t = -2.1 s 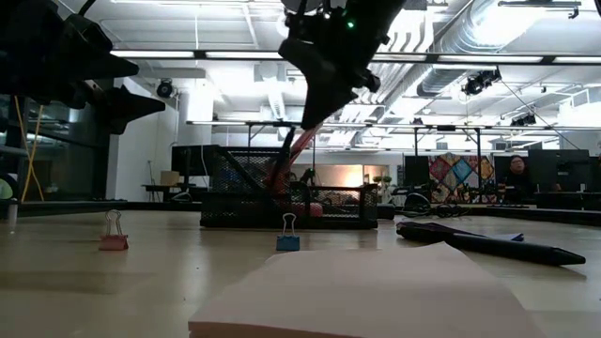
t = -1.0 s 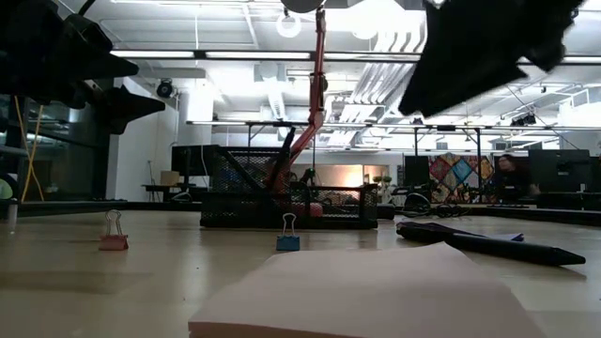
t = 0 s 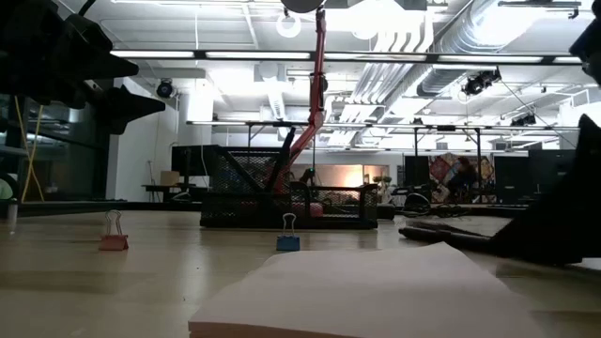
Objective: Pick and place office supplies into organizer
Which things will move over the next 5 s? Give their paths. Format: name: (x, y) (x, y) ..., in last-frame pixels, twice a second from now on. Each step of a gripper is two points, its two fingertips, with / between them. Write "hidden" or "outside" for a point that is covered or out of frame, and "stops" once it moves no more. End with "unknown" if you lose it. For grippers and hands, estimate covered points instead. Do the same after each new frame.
black pen: (492, 245) (485, 245) (458, 242) (410, 168) (349, 47) (305, 60) (293, 97) (284, 103) (282, 88) (279, 99) (278, 108)
purple sticky note pad: (467, 235) (479, 236) (475, 236) stops
robot's right gripper: (490, 250)/(511, 253) (455, 263)/(474, 263) (469, 261)/(474, 261) (460, 154)/(462, 154) (383, 10)/(384, 10) (319, 47)/(321, 48) (301, 92)/(302, 92) (293, 97)/(294, 97) (291, 66)/(292, 67) (292, 87)/(293, 87) (288, 97)/(289, 97)

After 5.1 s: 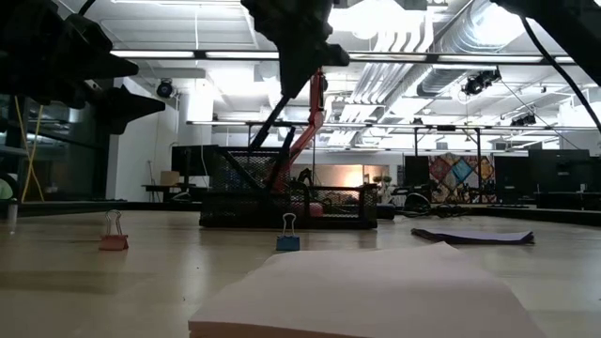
black pen: (278, 109) (270, 167) (257, 178) stops
robot's right gripper: (285, 99)/(286, 99) (270, 116)/(280, 120) (254, 55)/(270, 61) (288, 13)/(317, 24) (379, 130)/(403, 132) (371, 154)/(393, 163) (367, 144)/(389, 154) (371, 170)/(424, 184) (401, 199)/(475, 217) (418, 223)/(496, 233) (415, 233)/(492, 239)

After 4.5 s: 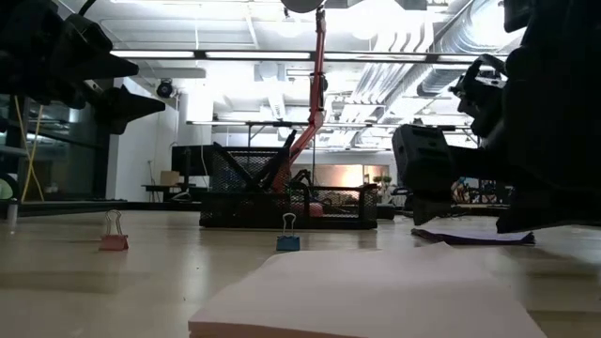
purple sticky note pad: (473, 237) (473, 237) (473, 237) (472, 233) (470, 229) (469, 224) (447, 212) (411, 167) (371, 152) (339, 150) (333, 166)
robot's right gripper: (418, 223)/(496, 233) (415, 233)/(492, 239) (412, 246)/(491, 248) (414, 244)/(494, 251) (417, 252)/(491, 253) (415, 246)/(474, 248) (396, 227)/(453, 230) (371, 178)/(413, 182) (333, 152)/(363, 155) (313, 165)/(343, 168) (310, 181)/(345, 184)

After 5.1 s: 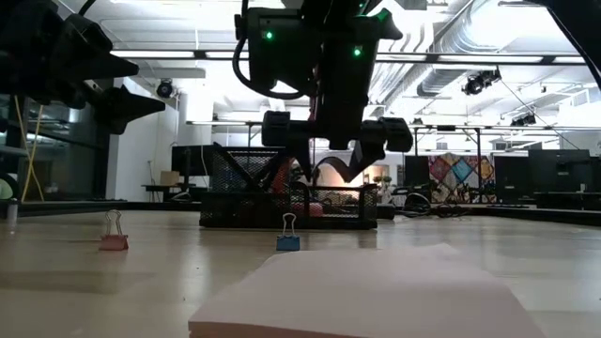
purple sticky note pad: (332, 169) (331, 183) (327, 219) stops
robot's right gripper: (309, 181)/(346, 183) (303, 182)/(353, 185) (298, 182)/(354, 187) (293, 165)/(358, 180) (287, 168)/(364, 185) (290, 174)/(367, 179) (252, 115)/(335, 140) (117, 84)/(252, 136) outside (287, 47)/(306, 127) (278, 97)/(302, 144)

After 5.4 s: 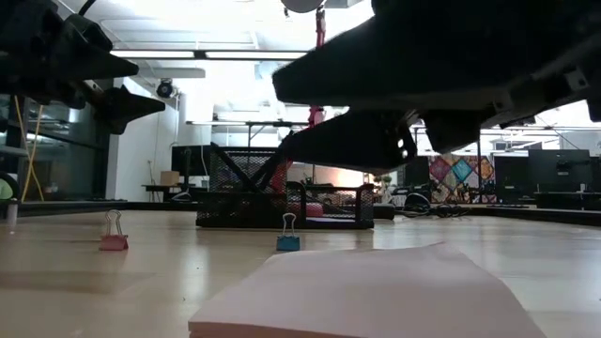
blue binder clip: (288, 238) (288, 238) (288, 238) (288, 238) (288, 238) (288, 238) (288, 238) (288, 238) (289, 236) (278, 219) (275, 210)
robot's right gripper: (270, 86)/(273, 149) (262, 113)/(280, 166) (255, 163)/(288, 196) (278, 216)/(309, 231) (282, 220)/(308, 233) (273, 212)/(298, 225) (275, 227)/(301, 237) (282, 230)/(295, 233) (283, 224)/(285, 225) (270, 201)/(271, 201) (271, 200)/(271, 200)

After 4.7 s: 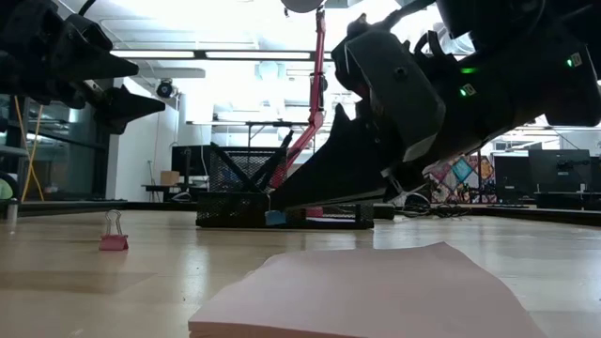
blue binder clip: (274, 212) (275, 209) (270, 195) (265, 180) (253, 168) (241, 155) (240, 160) (246, 174) (248, 178) hidden hidden
robot's right gripper: (271, 200)/(271, 200) (271, 198)/(271, 198) (264, 190)/(265, 190) (263, 168)/(263, 168) (273, 149)/(274, 149) (232, 138)/(232, 138) (235, 159)/(235, 159) (238, 163)/(238, 163) (237, 166)/(244, 168) (210, 155)/(217, 158) (178, 132)/(185, 139)

